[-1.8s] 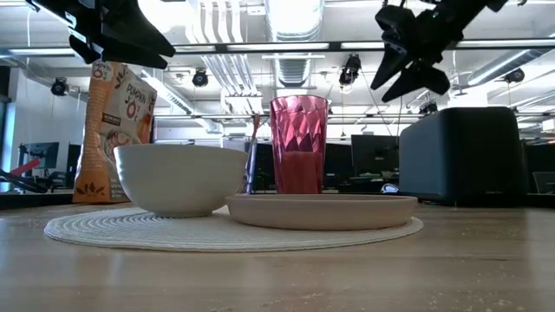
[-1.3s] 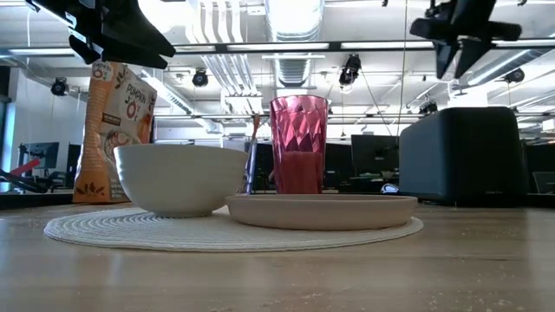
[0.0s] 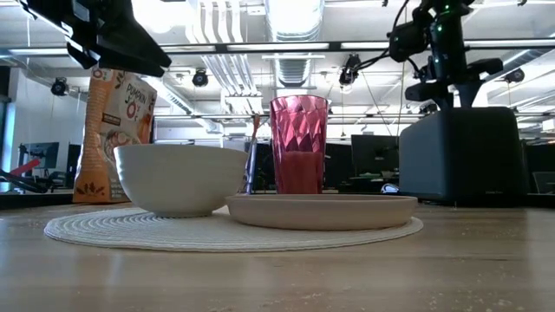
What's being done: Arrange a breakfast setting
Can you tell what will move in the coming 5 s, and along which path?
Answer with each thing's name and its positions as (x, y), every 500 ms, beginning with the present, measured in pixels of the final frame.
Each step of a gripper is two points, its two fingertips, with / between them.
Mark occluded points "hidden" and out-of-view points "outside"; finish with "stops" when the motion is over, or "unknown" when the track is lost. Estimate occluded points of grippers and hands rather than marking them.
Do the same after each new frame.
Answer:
bagel half: hidden hidden (458, 114) (455, 94) (422, 77) (382, 62) (355, 71) (346, 113) (335, 147) (324, 172) (318, 172)
robot's right gripper: (451, 117)/(464, 112) (451, 117)/(457, 115) (450, 108)/(454, 107) (445, 82)/(449, 81) (426, 68)/(429, 69) (385, 44)/(387, 48) (350, 42)/(352, 48) (351, 88)/(353, 95) (331, 131)/(334, 138) (321, 141)/(324, 148) (316, 128)/(322, 145)

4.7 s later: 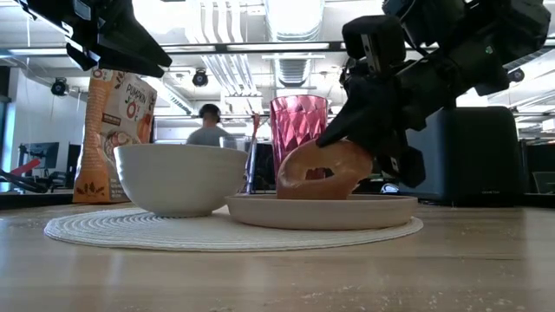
bagel half: (324, 172) (313, 172) (320, 203) stops
robot's left gripper: (163, 73)/(170, 63) (164, 73)/(170, 63) (163, 73)/(170, 64) (164, 72)/(171, 62) (167, 63)/(173, 53) (185, 30)/(185, 23) (193, 48)/(188, 40) (194, 48)/(188, 39) (195, 47)/(190, 37) (190, 53)/(185, 45) (192, 51)/(191, 45)
robot's right gripper: (321, 140)/(324, 149) (315, 106)/(322, 128) (357, 107)/(365, 124) (357, 82)/(363, 97) (353, 58)/(359, 70) (346, 72)/(352, 81) (353, 70)/(358, 78) (380, 80)/(385, 87) (472, 65)/(486, 75) outside outside

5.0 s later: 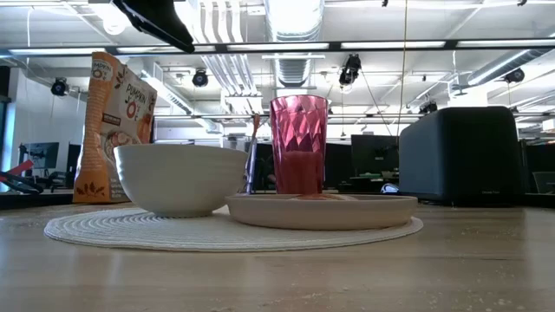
red apple: hidden hidden hidden hidden hidden hidden hidden hidden hidden (287, 28) (247, 67)
robot's left gripper: (192, 51)/(191, 45) (201, 43)/(201, 34) (202, 41)/(202, 33) (203, 41)/(202, 32) (203, 41)/(203, 32) (203, 40)/(203, 31) (203, 40)/(203, 31) (203, 40)/(203, 31) (207, 36)/(208, 27) (210, 31)/(217, 24) (208, 30)/(216, 25)
robot's right gripper: outside outside outside outside outside outside outside outside (439, 2)/(439, 15) outside/(290, 2) (243, 55)/(253, 59)

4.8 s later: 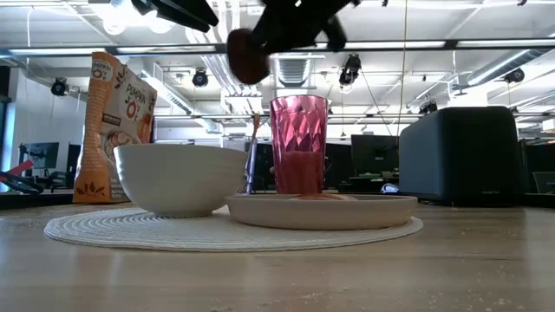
red apple: (249, 56) (245, 84) (239, 67) (241, 55) (254, 70) (257, 81) (261, 92) (257, 103) (251, 114) (250, 118) (245, 124)
robot's left gripper: (209, 29)/(216, 24) (207, 31)/(214, 26) (205, 33)/(212, 29) (203, 33)/(210, 29) stops
robot's right gripper: (259, 44)/(268, 49) (253, 78)/(264, 81) (240, 66)/(250, 68) (253, 41)/(256, 47) (265, 76)/(262, 81) (260, 96)/(256, 101) (278, 89)/(272, 94) (278, 103)/(271, 108) (270, 111)/(262, 116) (268, 116)/(260, 120) (268, 125)/(259, 129)

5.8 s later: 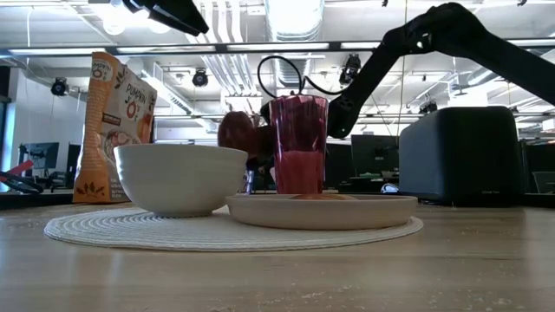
red apple: (238, 134) (234, 145) (231, 164) (234, 177) (233, 181) (232, 183) hidden hidden hidden hidden hidden
robot's right gripper: (259, 132)/(251, 137) (256, 142)/(248, 147) (249, 158)/(243, 163) (251, 166)/(247, 172) (256, 171)/(251, 178) (257, 168)/(251, 178) (257, 165)/(251, 176) (263, 152)/(258, 164) (276, 109)/(270, 122) (282, 103)/(283, 116) (276, 114)/(281, 124)

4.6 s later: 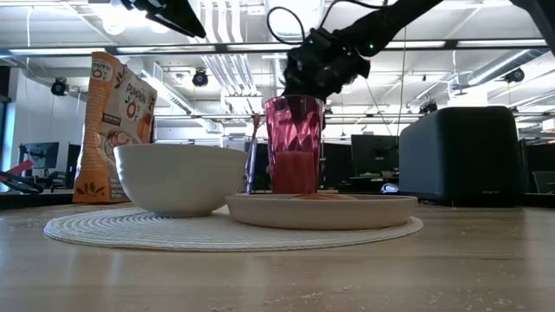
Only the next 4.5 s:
robot's right gripper: (278, 108)/(282, 120) (276, 114)/(281, 124) (269, 100)/(274, 111) (266, 89)/(273, 98) (264, 87)/(271, 95) (259, 109)/(270, 118) (257, 110)/(269, 117) (254, 122)/(265, 128) stops

